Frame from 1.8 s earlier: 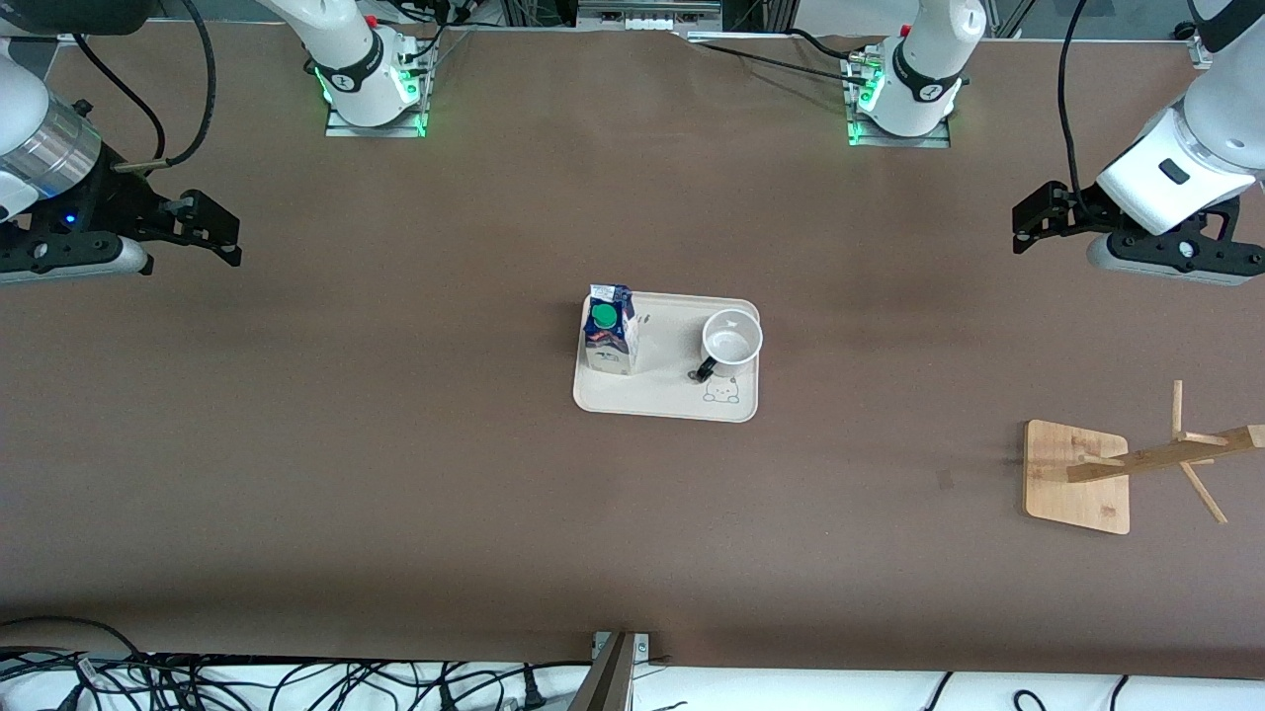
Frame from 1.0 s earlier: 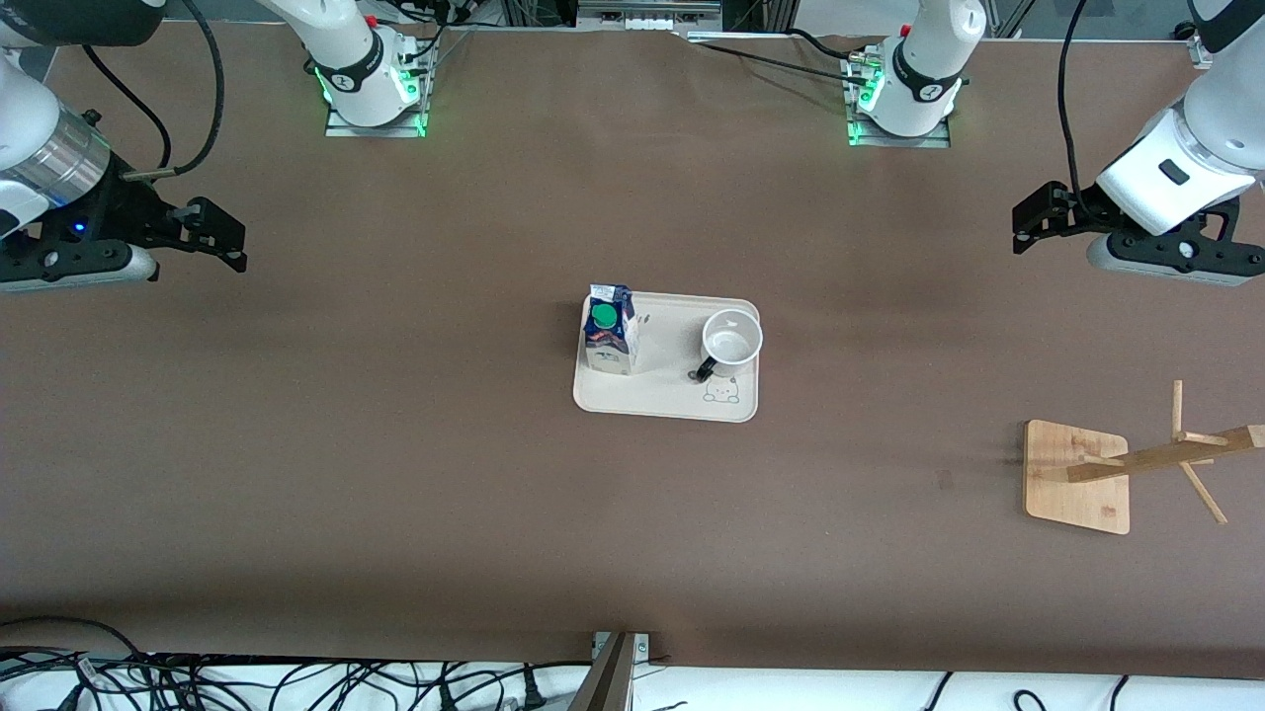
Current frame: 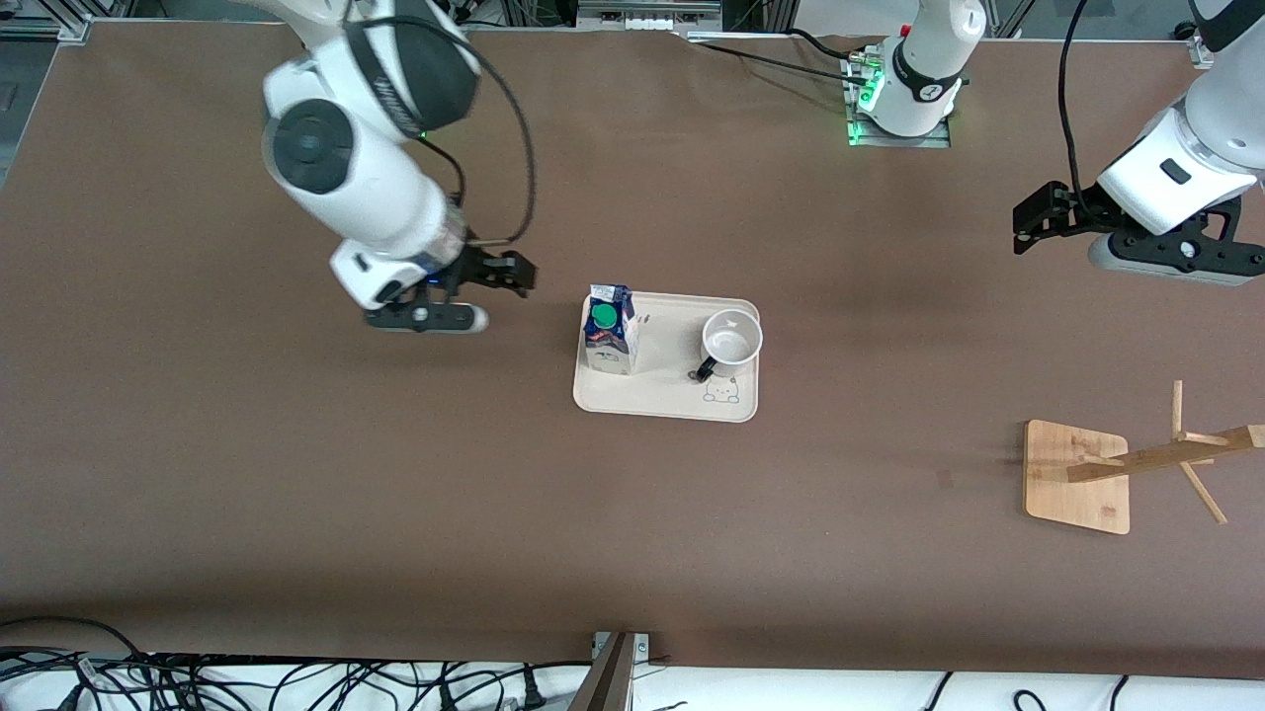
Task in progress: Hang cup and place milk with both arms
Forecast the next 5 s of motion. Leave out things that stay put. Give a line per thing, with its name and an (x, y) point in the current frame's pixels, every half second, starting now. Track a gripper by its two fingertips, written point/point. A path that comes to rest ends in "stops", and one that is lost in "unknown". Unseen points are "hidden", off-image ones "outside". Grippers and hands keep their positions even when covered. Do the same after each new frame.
blue and white milk carton: (609, 330) (609, 330) (609, 330) (609, 330) (600, 328) (535, 338) (448, 355) (406, 359) (363, 362) (348, 363) (348, 363)
robot's right gripper: (459, 289)/(523, 291) (586, 291)/(643, 303) (585, 299)/(642, 310) (583, 297)/(637, 306) (596, 305)/(619, 309) (530, 299)/(556, 301) (390, 336)/(417, 335) (330, 349)/(355, 346) (308, 350)/(344, 345) (290, 354)/(350, 345) (256, 322)/(322, 311)

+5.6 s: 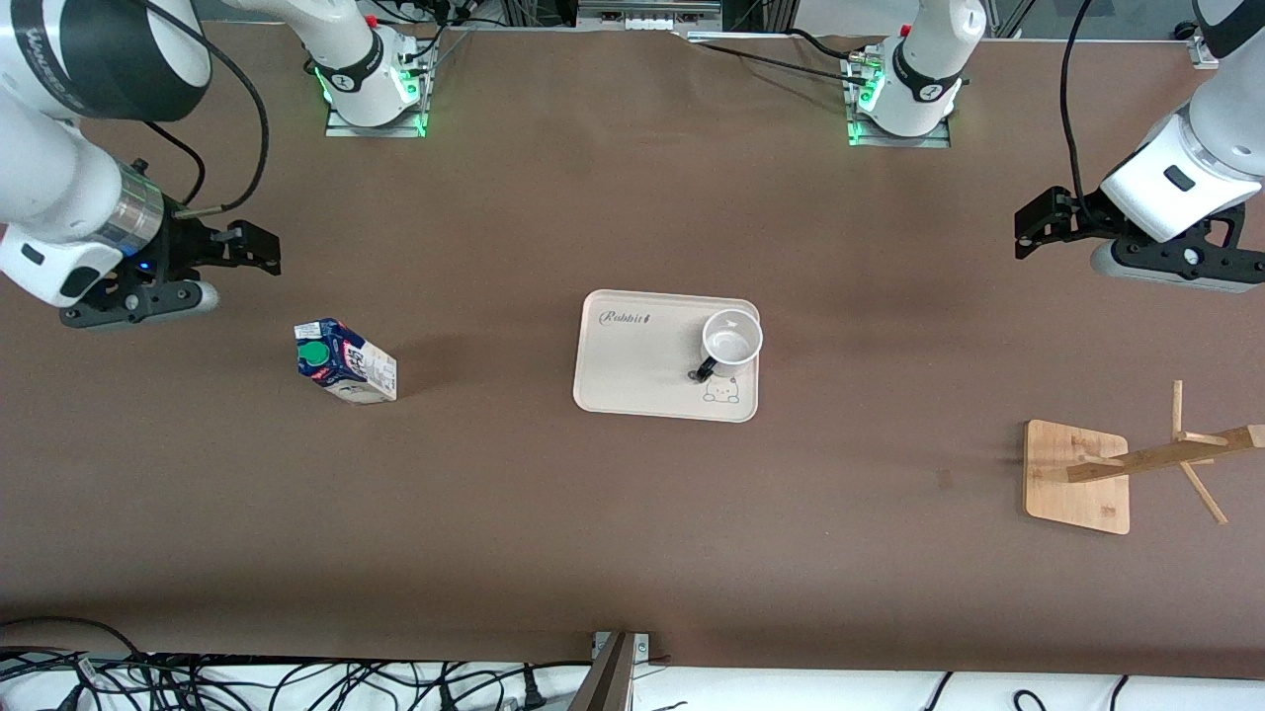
white smiley mug: (729, 342) (729, 342) (729, 342) (729, 342) (729, 342) (729, 342) (730, 342) (735, 342) (740, 342) (847, 354) (980, 370)
robot's left gripper: (1021, 252)/(1102, 263) (1017, 243)/(1097, 254) (998, 246)/(1074, 259) (877, 238)/(944, 265) (737, 283)/(791, 316) (702, 283)/(749, 315) (692, 304)/(730, 335) (703, 323)/(719, 336) (709, 328)/(711, 330) (777, 310)/(780, 311) (1014, 360)/(1018, 360)
robot's right gripper: (203, 282)/(276, 270) (176, 246)/(251, 231) (161, 235)/(238, 222) (147, 240)/(226, 227) (136, 261)/(216, 249) (130, 264)/(212, 253) stops

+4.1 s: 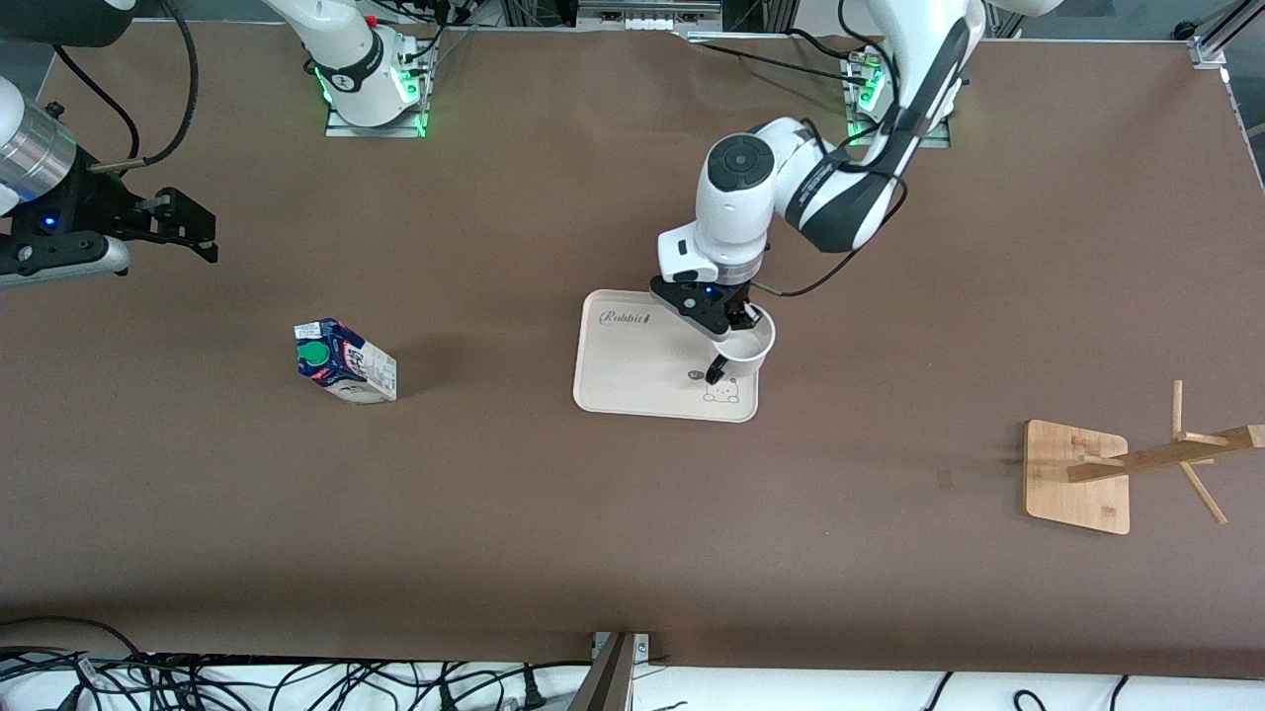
white smiley mug: (741, 342) (875, 357) (1008, 373) (1119, 386) (1148, 391) (1176, 396) (1158, 425) (1159, 424) (1160, 449) stops
robot's left gripper: (715, 325)/(717, 327) (812, 313)/(816, 314) (1048, 363)/(1052, 363) (1092, 367)/(1096, 368) (1132, 372)/(1135, 373) (1150, 380)/(1154, 380) (1147, 384)/(1158, 385) (1112, 373)/(1165, 376) (1070, 329)/(1140, 337) (1021, 272)/(1088, 288) (1024, 282)/(1104, 294)

